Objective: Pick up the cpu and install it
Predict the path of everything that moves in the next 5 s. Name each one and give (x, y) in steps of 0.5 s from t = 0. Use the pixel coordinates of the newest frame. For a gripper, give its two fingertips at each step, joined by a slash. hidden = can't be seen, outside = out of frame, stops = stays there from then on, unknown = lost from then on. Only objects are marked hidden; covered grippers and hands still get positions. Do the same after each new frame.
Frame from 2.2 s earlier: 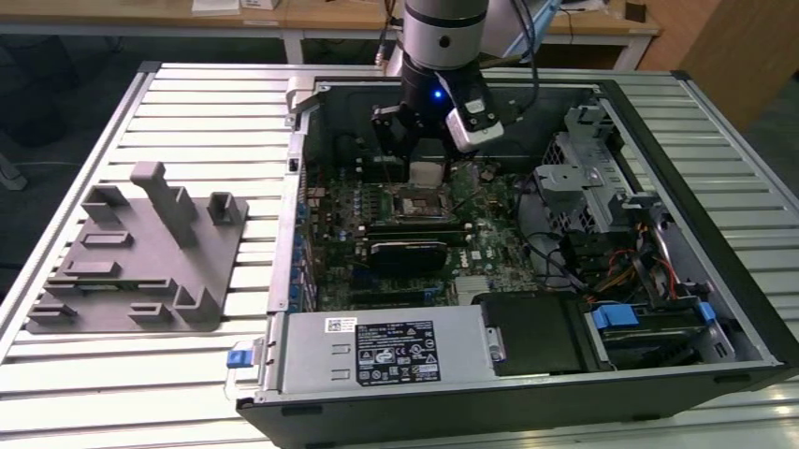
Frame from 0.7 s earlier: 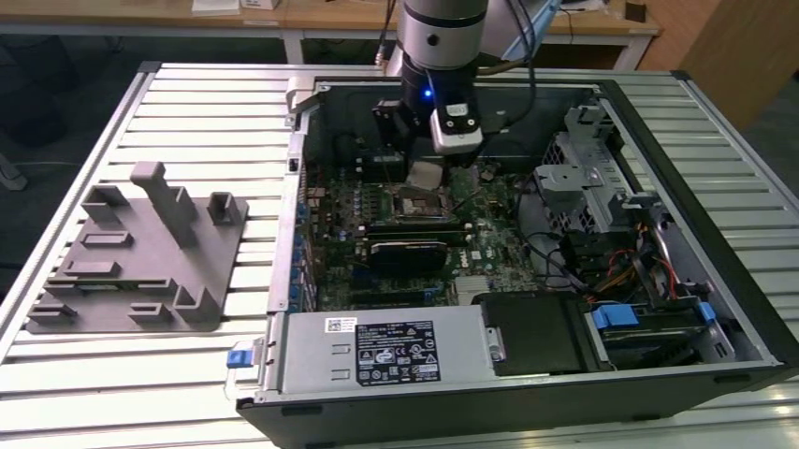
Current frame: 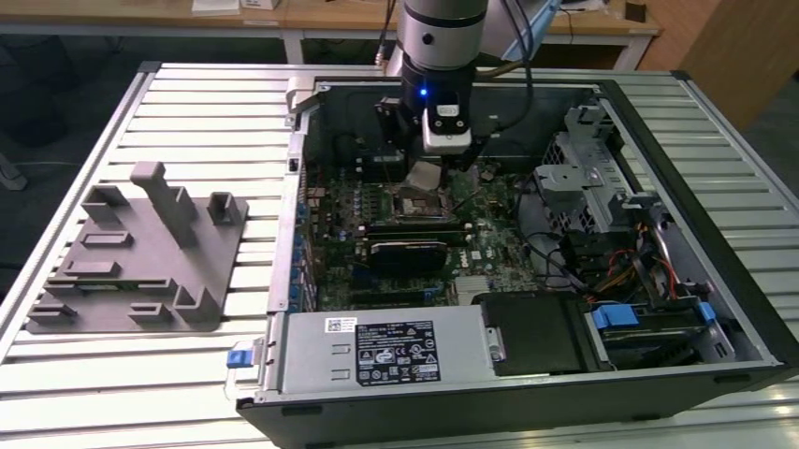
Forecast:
gripper: (441, 183)/(411, 172) (441, 184)/(411, 171) (440, 186)/(412, 171) (439, 187)/(413, 170) (438, 188)/(414, 170) (437, 189)/(415, 170) (436, 190)/(416, 170) (435, 191)/(418, 170) (433, 193)/(419, 170) stops

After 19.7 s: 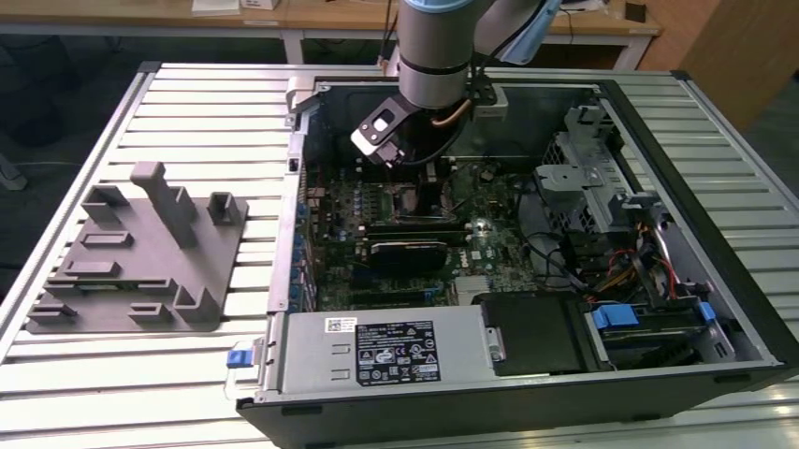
gripper: (422, 211)/(419, 185) (422, 210)/(419, 188) (421, 205)/(420, 194) (421, 200)/(420, 199) stops

